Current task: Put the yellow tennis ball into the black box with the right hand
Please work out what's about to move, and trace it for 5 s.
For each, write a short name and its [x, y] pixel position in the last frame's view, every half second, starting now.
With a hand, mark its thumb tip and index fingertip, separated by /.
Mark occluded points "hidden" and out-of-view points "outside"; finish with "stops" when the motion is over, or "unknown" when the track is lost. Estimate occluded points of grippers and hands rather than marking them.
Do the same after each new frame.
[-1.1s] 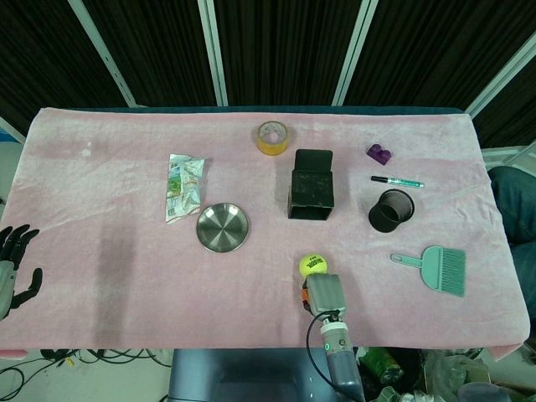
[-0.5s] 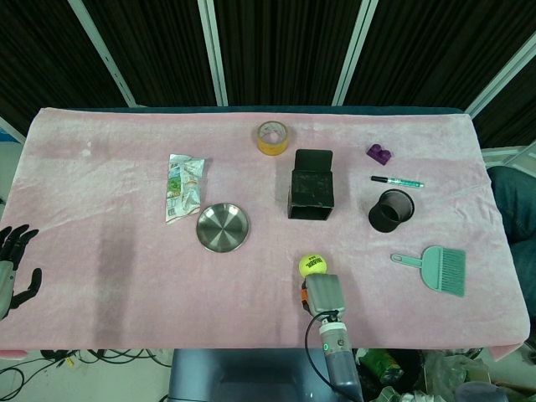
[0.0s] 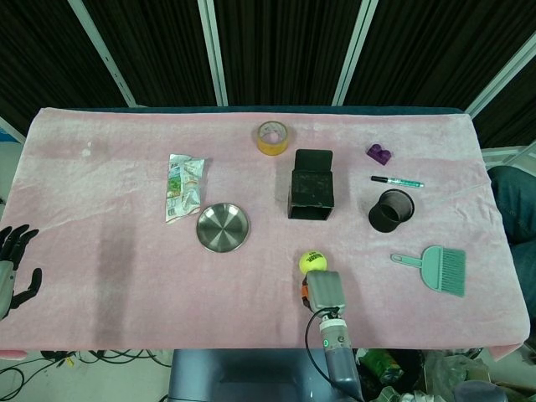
yellow tennis ball: [312, 263] [310, 251] [304, 233] [302, 223] [305, 211] [308, 205] [311, 202] stops
right robot hand: [306, 286]/[312, 291] [298, 272]/[305, 276] [294, 252]/[301, 257] [297, 244]/[303, 248] [300, 231]/[306, 235] [307, 222]/[313, 226] [308, 220]/[314, 224] [307, 223]/[313, 227] [317, 232]/[323, 234] [350, 259]/[356, 230] [390, 284]/[398, 231]

